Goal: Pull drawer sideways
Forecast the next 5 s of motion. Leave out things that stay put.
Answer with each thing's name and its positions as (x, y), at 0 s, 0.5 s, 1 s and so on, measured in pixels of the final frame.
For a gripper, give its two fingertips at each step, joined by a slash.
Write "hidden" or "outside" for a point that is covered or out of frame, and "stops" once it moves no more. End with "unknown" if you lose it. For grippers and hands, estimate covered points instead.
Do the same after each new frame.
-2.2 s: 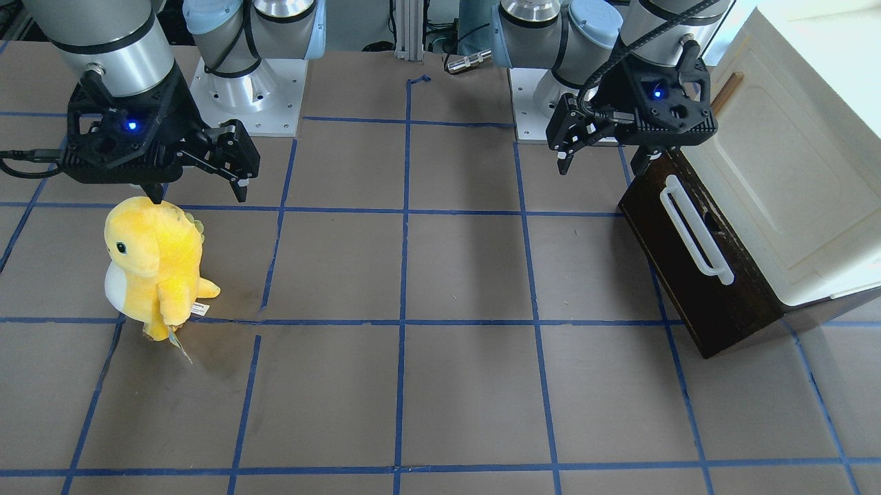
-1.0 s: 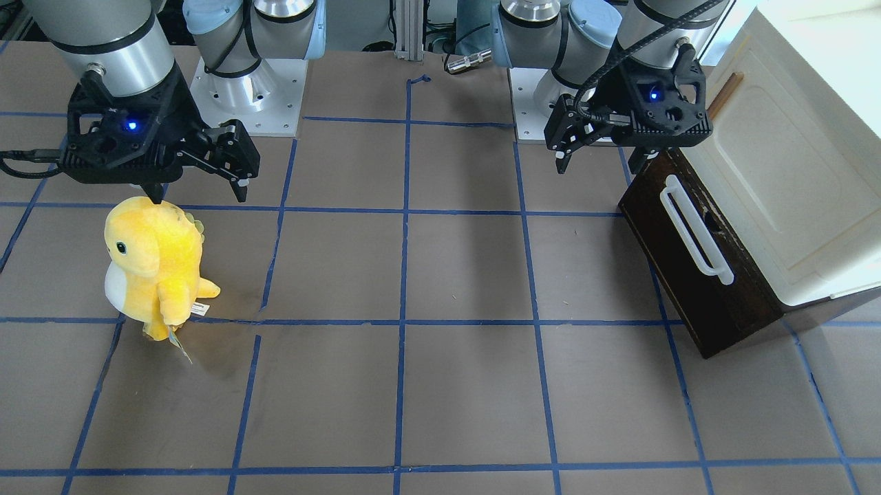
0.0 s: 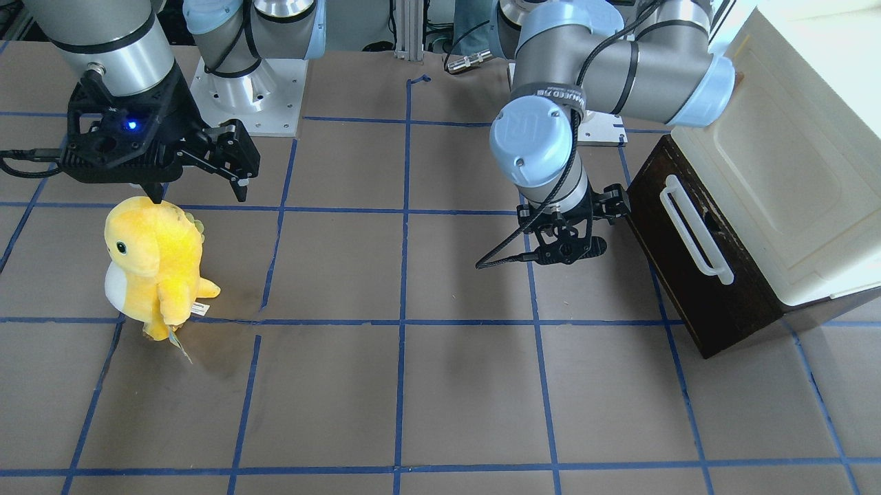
robot's left gripper: (609, 218)/(553, 230) (646, 221)/(599, 233) (669, 229)/(630, 233) (689, 227)/(650, 228) (695, 226)/(655, 227) (703, 227)/(666, 228) (698, 227)/(678, 228) (697, 228)/(679, 228) stops

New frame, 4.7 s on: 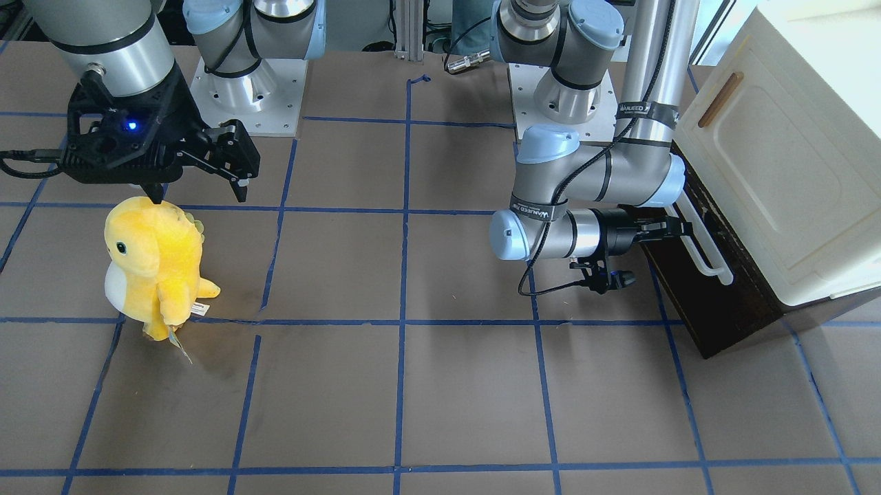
dark brown drawer with white handle: (732, 237) (732, 237) (731, 237) (731, 237) (725, 238) (720, 238) (715, 239) (707, 240) (698, 242) (690, 243) (687, 244)
robot's left gripper: (692, 228)/(679, 231) (692, 229)/(681, 231) (691, 230)/(680, 232) (686, 230)/(676, 232) (679, 232)/(668, 234) (675, 233)/(665, 235) (664, 235)/(654, 237) (653, 236)/(644, 238) (645, 237)/(636, 238) (638, 236)/(629, 238) (639, 235)/(627, 237)

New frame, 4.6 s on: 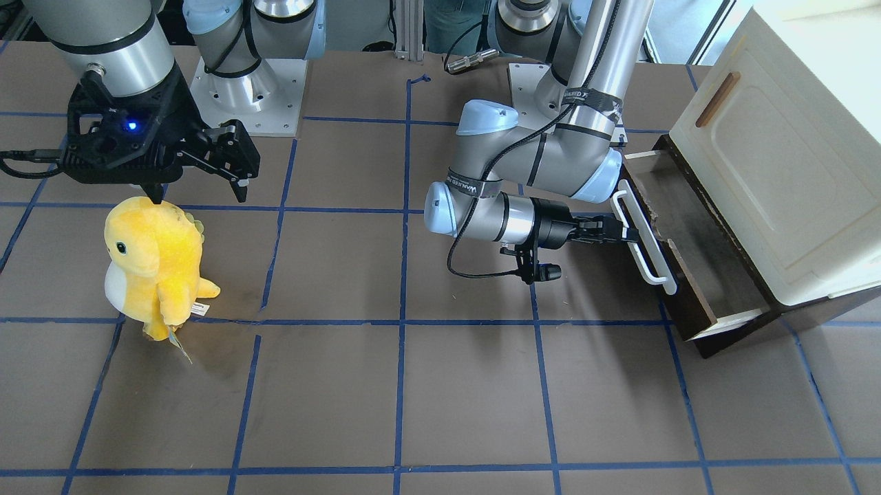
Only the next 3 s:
robot's left gripper: (638, 236)/(629, 237) (640, 235)/(626, 237) (638, 225)/(601, 232) (606, 199)/(554, 203) (572, 159)/(513, 158) (580, 162)/(517, 159) (592, 177)/(527, 175)

